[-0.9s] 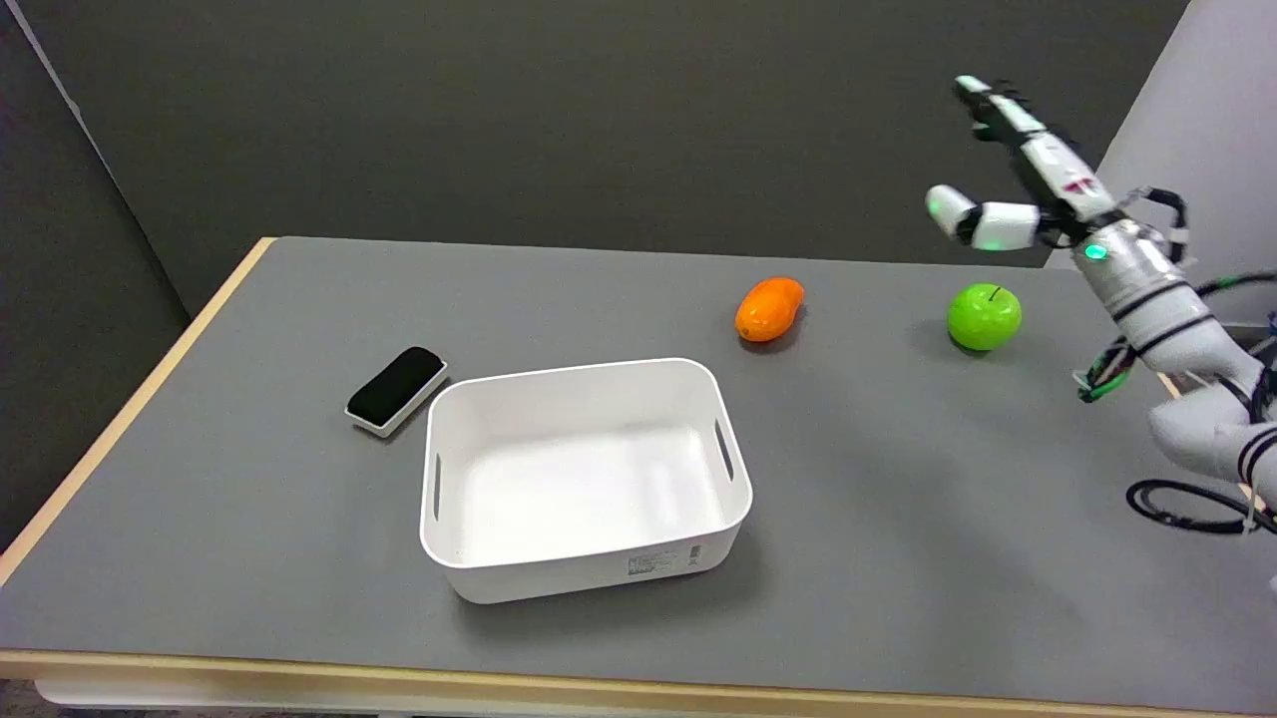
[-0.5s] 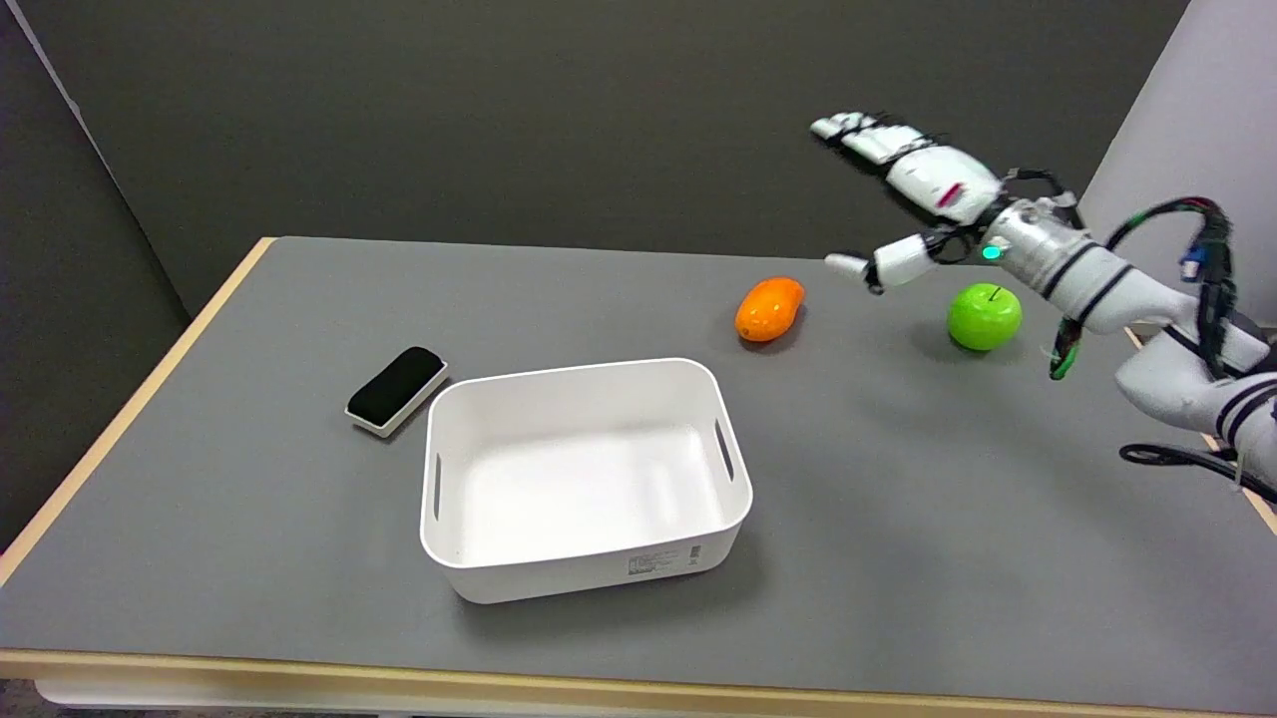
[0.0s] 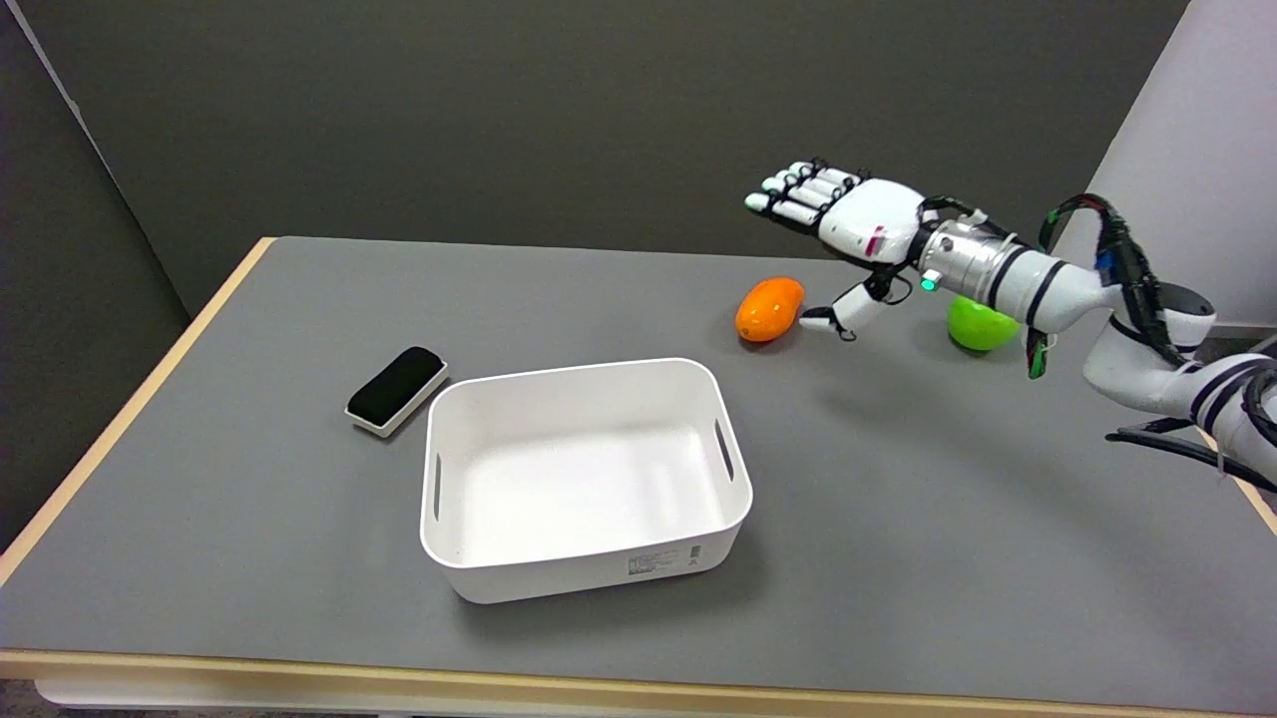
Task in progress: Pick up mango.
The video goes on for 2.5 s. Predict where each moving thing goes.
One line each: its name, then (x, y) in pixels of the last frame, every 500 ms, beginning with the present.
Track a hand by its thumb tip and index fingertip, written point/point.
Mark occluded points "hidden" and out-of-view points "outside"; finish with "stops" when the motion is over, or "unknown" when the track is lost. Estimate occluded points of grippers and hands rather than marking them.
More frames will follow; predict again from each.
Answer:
white five-fingered robot hand: (804, 319)/(750, 201) (800, 341)/(726, 243) (809, 340)/(740, 254) (812, 340)/(749, 264) (792, 343)/(742, 270) (776, 345)/(736, 275)

